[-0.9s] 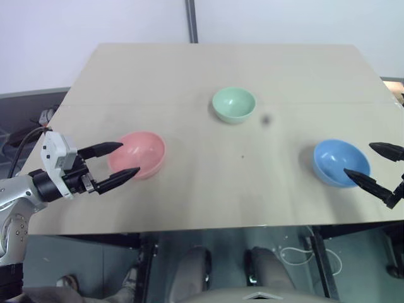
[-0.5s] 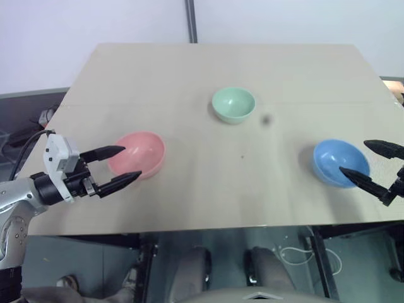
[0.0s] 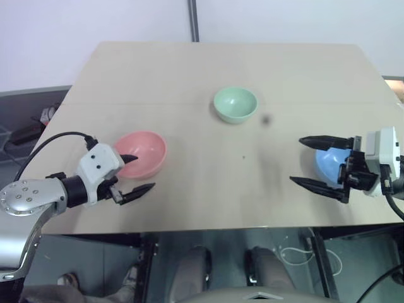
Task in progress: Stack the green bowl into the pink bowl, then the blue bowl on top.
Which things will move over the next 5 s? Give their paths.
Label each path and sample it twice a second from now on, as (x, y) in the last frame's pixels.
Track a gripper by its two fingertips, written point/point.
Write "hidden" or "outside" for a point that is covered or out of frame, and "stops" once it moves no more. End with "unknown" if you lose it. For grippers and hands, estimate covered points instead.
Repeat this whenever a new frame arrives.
pink bowl: (137, 155) (137, 155) (150, 139) (221, 153) (226, 150) (236, 153) stops
green bowl: (234, 105) (234, 105) (237, 105) (237, 105) (237, 105) (244, 104) (243, 102) (244, 87) (239, 117) (235, 146) (234, 150)
blue bowl: (341, 163) (341, 163) (344, 164) (344, 164) (344, 164) (350, 166) (350, 166) (350, 166) (348, 165) (345, 164) (321, 157)
left gripper: (139, 158)/(156, 183) (141, 160)/(155, 177) (160, 157)/(167, 160) (220, 173)/(223, 179) (205, 132)/(207, 151) (207, 101)/(202, 112) (236, 105)/(230, 114) (235, 104)/(231, 110) (225, 106)/(224, 120) (215, 108)/(217, 130) (204, 115)/(209, 140)
right gripper: (299, 140)/(289, 177) (282, 143)/(276, 183) (284, 145)/(276, 183) (297, 145)/(283, 181) (299, 136)/(283, 171) (295, 128)/(276, 162) (299, 131)/(277, 163) (300, 132)/(278, 163) (319, 144)/(295, 169) (337, 155)/(313, 174) (318, 158)/(297, 174)

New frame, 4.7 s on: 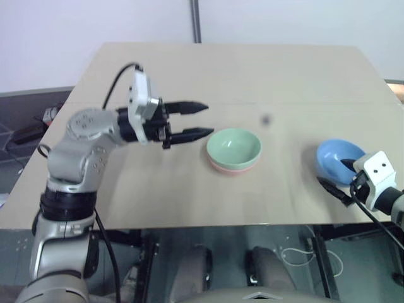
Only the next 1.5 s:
blue bowl: (342, 162) (307, 153) (272, 143) (238, 141)
left gripper: (209, 107)/(215, 130) (200, 120)/(205, 147) (192, 133)/(196, 163) (184, 141)/(189, 173)
right gripper: (340, 160)/(316, 177) (302, 156)/(284, 173) (264, 151)/(253, 169) (236, 143)/(225, 166)

